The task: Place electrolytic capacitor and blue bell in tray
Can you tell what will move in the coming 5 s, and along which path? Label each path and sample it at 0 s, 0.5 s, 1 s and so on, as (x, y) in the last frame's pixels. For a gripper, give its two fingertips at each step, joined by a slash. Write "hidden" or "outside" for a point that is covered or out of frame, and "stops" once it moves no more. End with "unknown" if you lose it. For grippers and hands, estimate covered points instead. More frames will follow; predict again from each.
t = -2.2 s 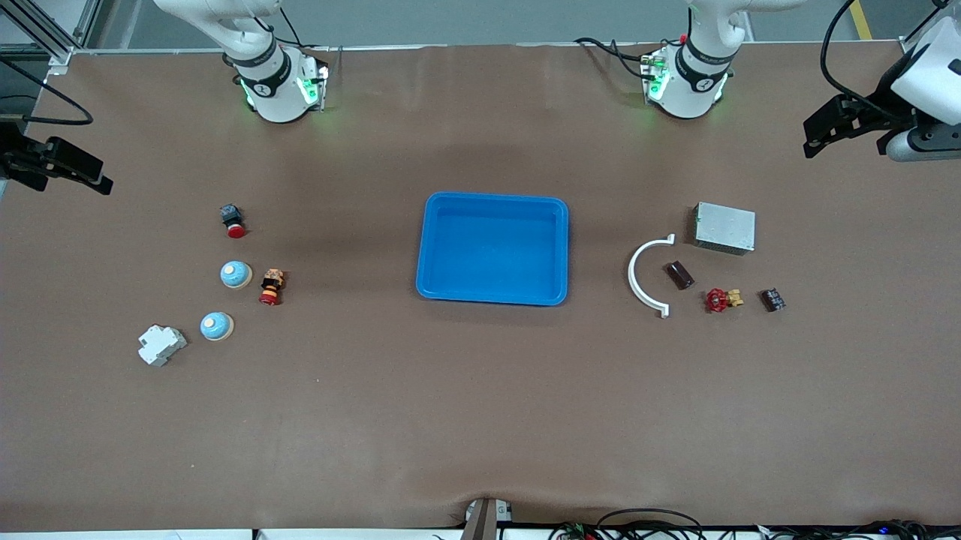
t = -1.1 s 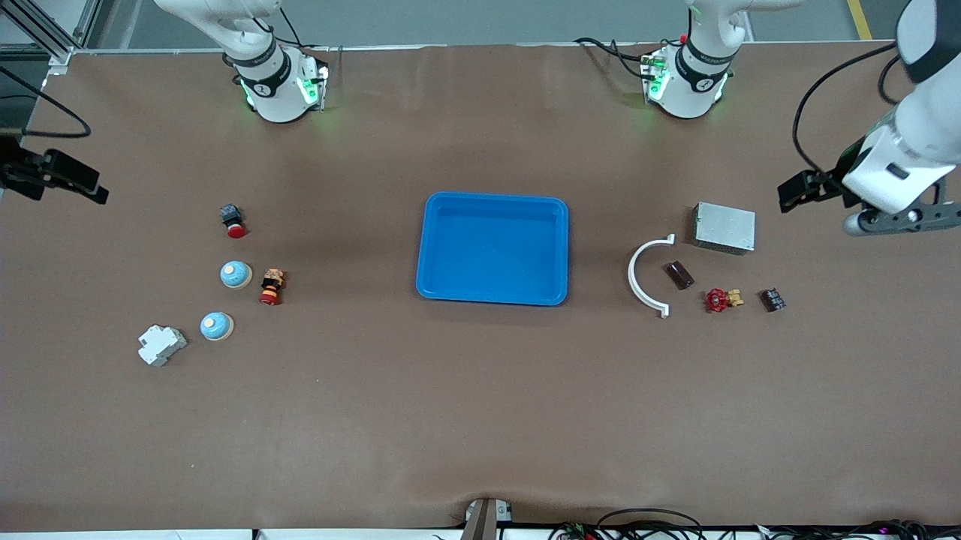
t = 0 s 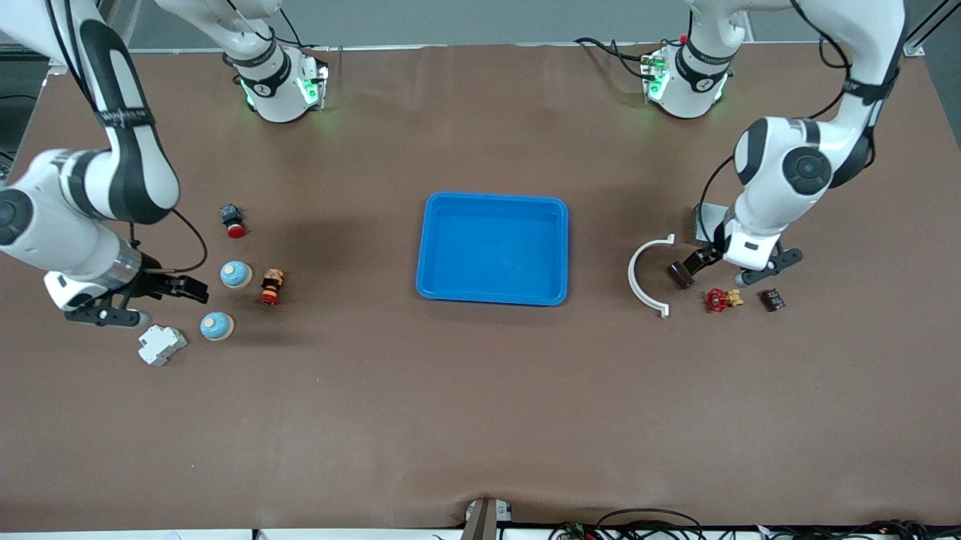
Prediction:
blue bell: (216, 326) (216, 326) (216, 326) (218, 327) (228, 321) (265, 303) (356, 263) (423, 235) (439, 230) (450, 227) (458, 225)
dark brown cylindrical capacitor: (680, 274) (680, 274) (680, 274) (653, 258) (564, 235) (529, 230) hidden (535, 226) stops
robot's left gripper: (692, 272)/(725, 256) (668, 285)/(692, 271) (675, 284)/(685, 278) (652, 265)/(663, 259) (563, 241)/(573, 234) (530, 227)/(539, 219) (524, 246)/(545, 226) (598, 275)/(626, 244) (696, 285)/(729, 257) (747, 285)/(777, 262) (759, 300)/(781, 285)
robot's right gripper: (161, 295)/(203, 299) (185, 321)/(224, 323) (197, 326)/(235, 328) (207, 327)/(233, 328) (215, 319)/(241, 320) (250, 300)/(277, 305) (346, 255)/(371, 266) (407, 228)/(430, 241) (430, 220)/(452, 234) (440, 220)/(460, 234) (451, 216)/(470, 230)

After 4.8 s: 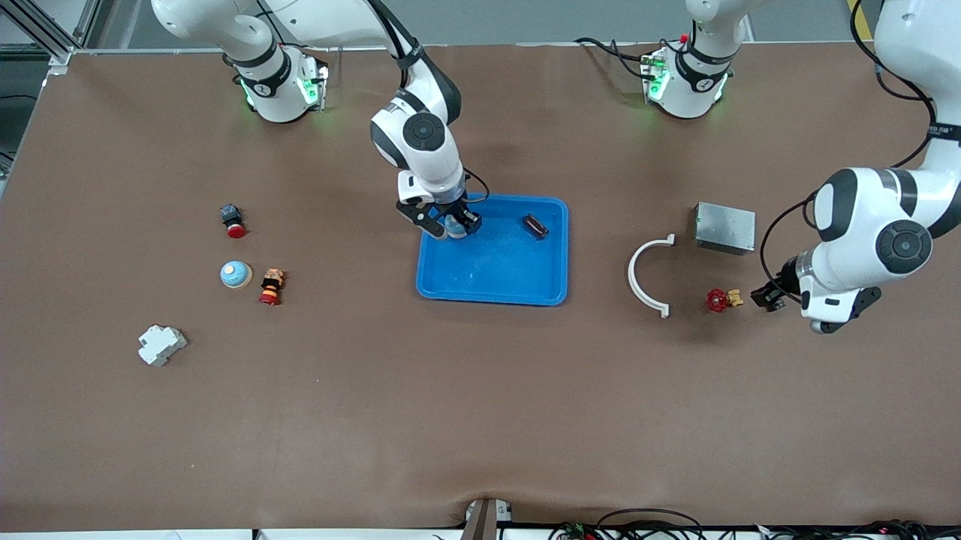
small black capacitor: (772, 300) (772, 300) (772, 300) (769, 303) (757, 305) (712, 294) (636, 280) (571, 269) (533, 271) stops
robot's left gripper: (757, 296)/(781, 278) (767, 304)/(789, 291) (766, 307)/(786, 296) (770, 308)/(782, 301) (755, 308)/(768, 301) (712, 295)/(723, 285) (631, 278)/(640, 266) (574, 264)/(584, 253) (535, 265)/(544, 254) (535, 268)/(543, 257) (532, 289)/(553, 260)
robot's right gripper: (449, 217)/(469, 230) (454, 216)/(473, 230) (457, 215)/(479, 232) (451, 209)/(478, 230) (453, 210)/(482, 233) (377, 225)/(415, 244) (266, 261)/(310, 271) (203, 273)/(247, 277) (179, 268)/(220, 271) (189, 265)/(228, 267) (201, 267)/(239, 270)

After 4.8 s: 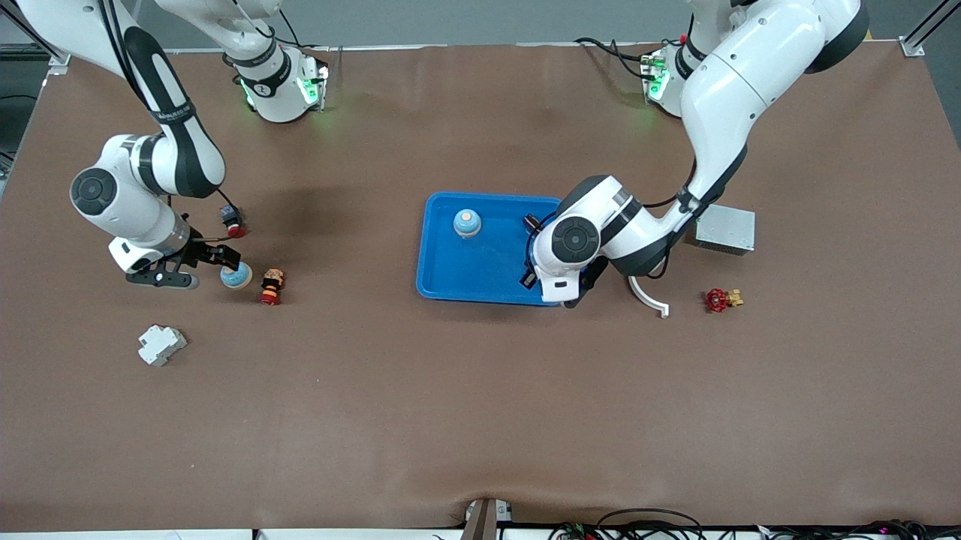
blue bell: (236, 274) (236, 274) (236, 274) (236, 275) (243, 276) (282, 266) (320, 257) (362, 255) (409, 262) (453, 268) (458, 262)
robot's left gripper: (531, 272)/(545, 255) (559, 308)/(584, 273) (658, 299)/(701, 274) (722, 289)/(775, 273) (728, 279)/(782, 264) (732, 272)/(788, 257) (734, 267)/(791, 253) (746, 260)/(805, 244) (755, 239)/(816, 222) (763, 218)/(829, 203) (796, 193)/(859, 186)
robot's right gripper: (195, 264)/(234, 266) (207, 270)/(244, 273) (214, 270)/(250, 274) (219, 271)/(253, 274) (229, 273)/(254, 275) (231, 262)/(258, 266) (299, 249)/(325, 259) (362, 245)/(386, 259) (412, 263)/(432, 281) (446, 255)/(465, 273) (457, 246)/(475, 264)

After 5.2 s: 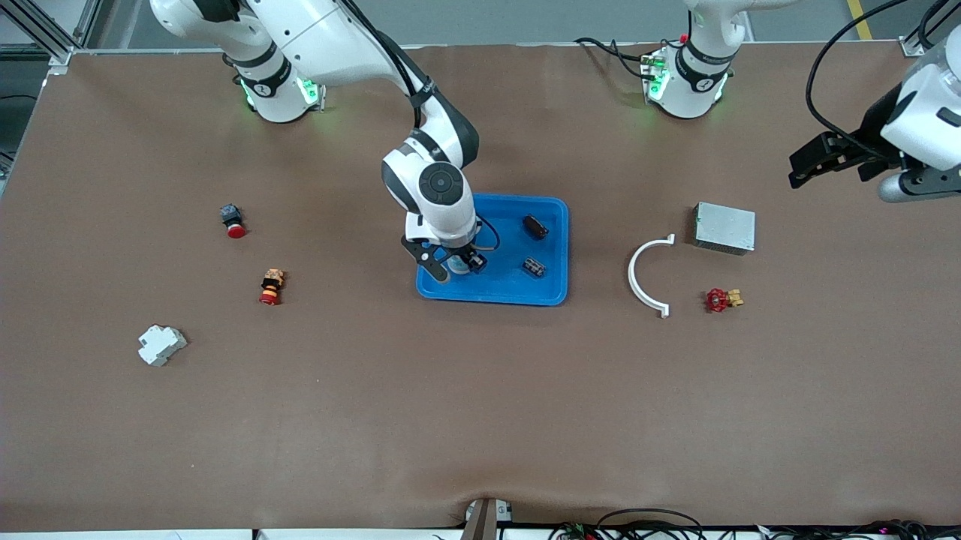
robot's left gripper: (794, 183)/(857, 176) (793, 164)/(857, 157) (815, 165)/(882, 159) (806, 166)/(871, 162) (805, 161)/(871, 157) stops
robot's right gripper: (454, 249)/(472, 266) (453, 254)/(471, 271) (452, 257)/(470, 274) (446, 254)/(472, 279) (446, 254)/(472, 279) (405, 255)/(439, 278) (307, 275)/(351, 289) (216, 282)/(265, 285) (139, 273)/(191, 274) (85, 243)/(143, 242) (50, 212)/(112, 211)

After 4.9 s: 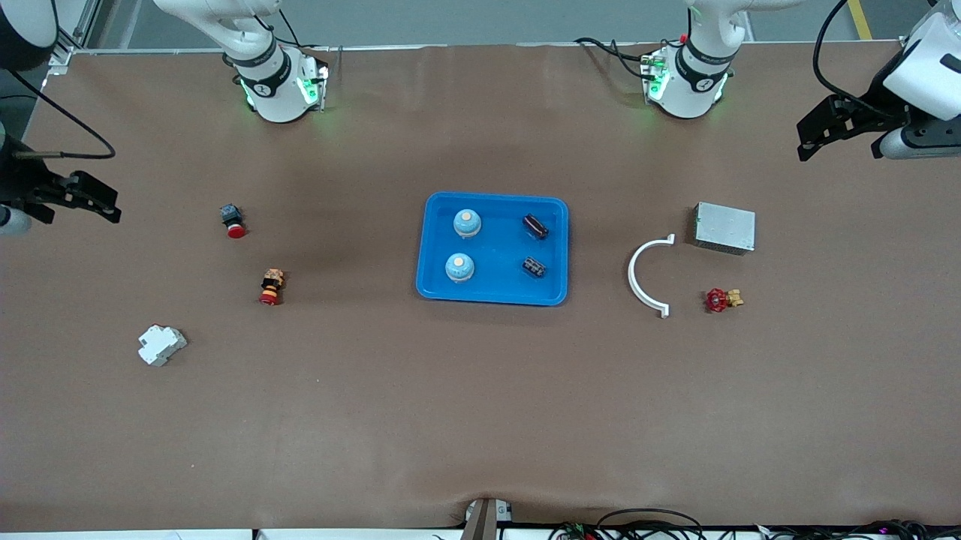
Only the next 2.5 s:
robot's right gripper: (56, 219)/(117, 218) (20, 190)/(87, 190) (26, 188)/(92, 188) (34, 181)/(97, 180) (30, 176)/(93, 175) (23, 177)/(87, 177)

